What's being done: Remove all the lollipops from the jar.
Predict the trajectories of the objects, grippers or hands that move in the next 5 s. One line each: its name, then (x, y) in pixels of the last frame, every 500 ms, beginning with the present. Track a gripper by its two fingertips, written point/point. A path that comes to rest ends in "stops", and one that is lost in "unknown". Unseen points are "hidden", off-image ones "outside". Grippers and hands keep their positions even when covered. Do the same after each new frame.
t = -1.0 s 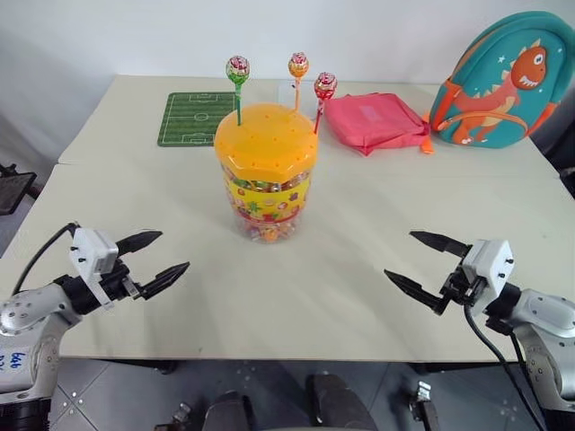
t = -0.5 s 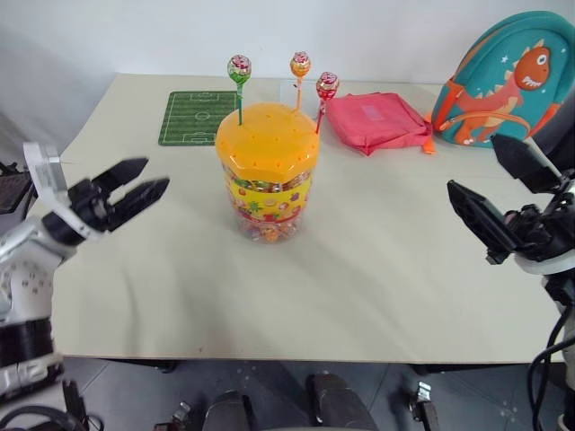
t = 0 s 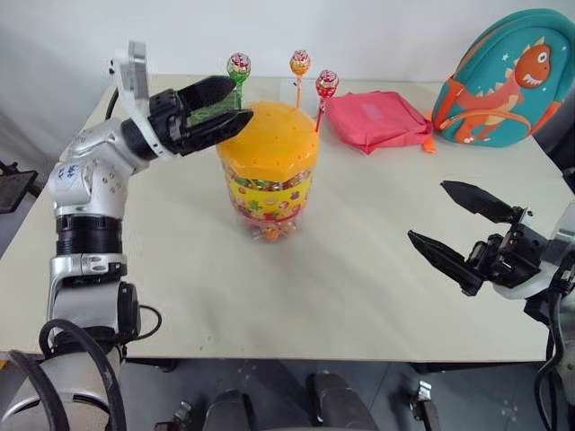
green lollipop: (239, 84) (243, 83) (192, 5) (123, 246) (120, 249) (152, 236) (131, 244) (131, 244) (134, 243) hidden (143, 239)
red lollipop: (324, 98) (329, 96) (317, 95) (325, 96) (320, 95) (324, 93) (294, 90) (295, 90) (333, 43) (424, 218) (438, 254)
orange lollipop: (299, 77) (304, 75) (292, 75) (298, 76) (293, 76) (297, 73) (265, 69) (268, 69) (273, 70) (275, 69) (281, 68)
left gripper: (236, 82)/(253, 112) (256, 94)/(259, 103) outside (128, 251)/(130, 253) (119, 239)/(134, 254) (128, 113)/(155, 154) (164, 132)/(186, 167) (171, 142)/(191, 176) (172, 140)/(192, 174) (212, 202)/(220, 251) (193, 190)/(207, 233)
right gripper: (441, 183)/(408, 232) (442, 183)/(406, 229) (429, 180)/(395, 227) (381, 204)/(361, 256) (380, 190)/(357, 234) (368, 112)/(335, 141) (334, 106)/(300, 127) (301, 103)/(280, 116) (318, 57)/(312, 60) (421, 224)/(417, 229) (399, 193)/(389, 203)

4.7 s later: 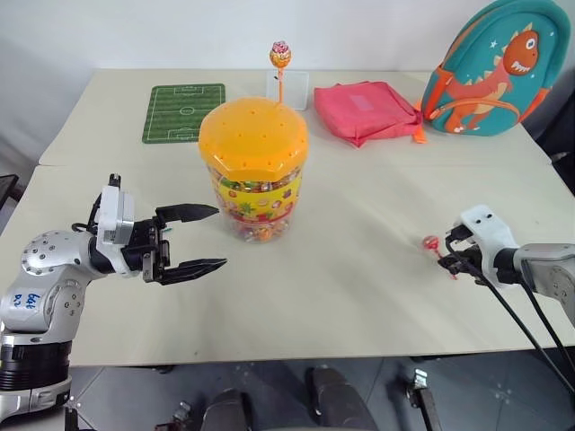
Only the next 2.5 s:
green lollipop: (143, 240) (143, 239) (136, 243) (117, 253) hidden hidden
red lollipop: (438, 254) (438, 254) (438, 254) hidden hidden (427, 245)
orange lollipop: (280, 69) (281, 68) (272, 67) (246, 67) (343, 106) (465, 154)
left gripper: (219, 210)/(227, 260) (175, 177)/(194, 216) (151, 159)/(177, 190) (159, 164)/(185, 195) (185, 187)/(204, 227) (217, 216)/(227, 267)
right gripper: (443, 256)/(438, 261) (370, 150)/(356, 165) (306, 83)/(285, 100) (252, 73)/(230, 84) (343, 114)/(335, 121) (462, 162)/(459, 166)

